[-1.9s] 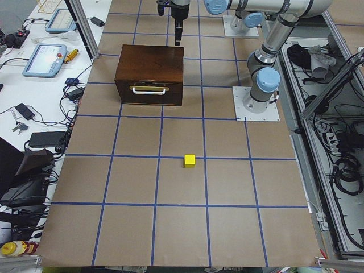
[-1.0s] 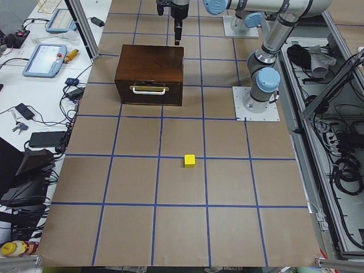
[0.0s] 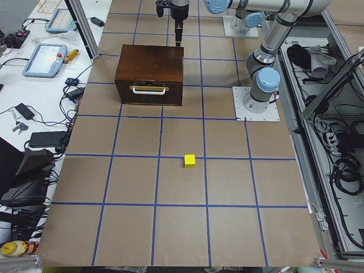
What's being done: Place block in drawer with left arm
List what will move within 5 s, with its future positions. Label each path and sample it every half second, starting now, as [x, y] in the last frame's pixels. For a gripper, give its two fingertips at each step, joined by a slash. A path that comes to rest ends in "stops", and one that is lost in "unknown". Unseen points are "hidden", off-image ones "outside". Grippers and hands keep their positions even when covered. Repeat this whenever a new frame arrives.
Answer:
robot's left gripper: [178, 47]/[178, 35] [180, 61]/[180, 48] [188, 84]/[186, 68] [190, 98]/[188, 82] [174, 116]/[173, 98] [157, 125]/[157, 107] [146, 117]/[149, 100] [143, 108]/[145, 92] [144, 107]/[145, 91] [146, 107]/[147, 91] [148, 111]/[149, 96]

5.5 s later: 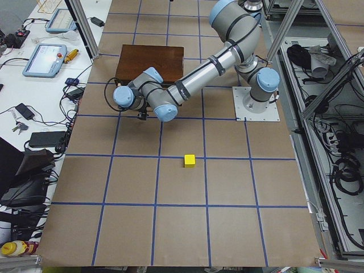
wooden drawer with white handle: [149, 90] [149, 92] [149, 94] [148, 96] [148, 98] stops
robot's left gripper: [148, 114]/[149, 98] [149, 118]/[150, 102] [151, 122]/[152, 106] [153, 126]/[154, 109] [155, 129]/[156, 112] [156, 131]/[157, 115] [156, 129]/[157, 112] [158, 122]/[159, 104] [164, 113]/[165, 95] [168, 82]/[167, 65] [167, 49]/[166, 36]

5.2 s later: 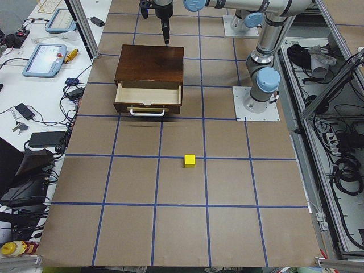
robot's left gripper: [167, 44]/[166, 31] [164, 42]/[164, 30] [164, 42]/[164, 30] [162, 44]/[164, 32] [163, 60]/[169, 47] [169, 89]/[181, 76] [180, 122]/[196, 111] [181, 138]/[199, 134] [184, 151]/[202, 149] [183, 157]/[201, 156] [182, 160]/[199, 159]

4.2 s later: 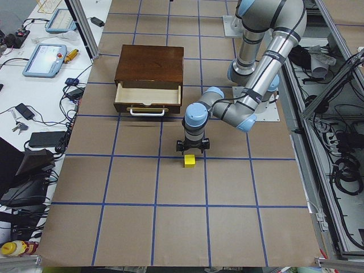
yellow block: [189, 161] [189, 161] [189, 161] [189, 161] [189, 161] [190, 161] [190, 161] [189, 160] [186, 155] [172, 135] [153, 101]
robot's left gripper: [183, 153]/[201, 152] [183, 158]/[200, 157] [182, 160]/[199, 160] [182, 162]/[198, 161] [182, 162]/[198, 162] [185, 163]/[195, 162] [185, 163]/[195, 162] [185, 163]/[194, 162] [183, 158]/[193, 157] [165, 135]/[176, 135] [144, 98]/[155, 98]

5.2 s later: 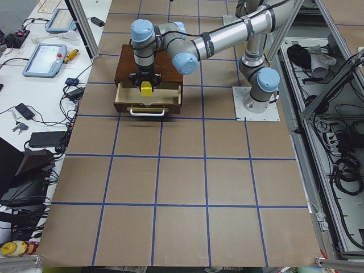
yellow block: [146, 89] [146, 94] [146, 98] stops
robot's left gripper: [142, 91]/[153, 92] [143, 95]/[152, 95] [143, 99]/[152, 99] [141, 98]/[153, 98] [142, 85]/[159, 84] [155, 68]/[173, 65] [165, 61]/[180, 54] [169, 48]/[178, 38] [175, 39]/[178, 29] stops

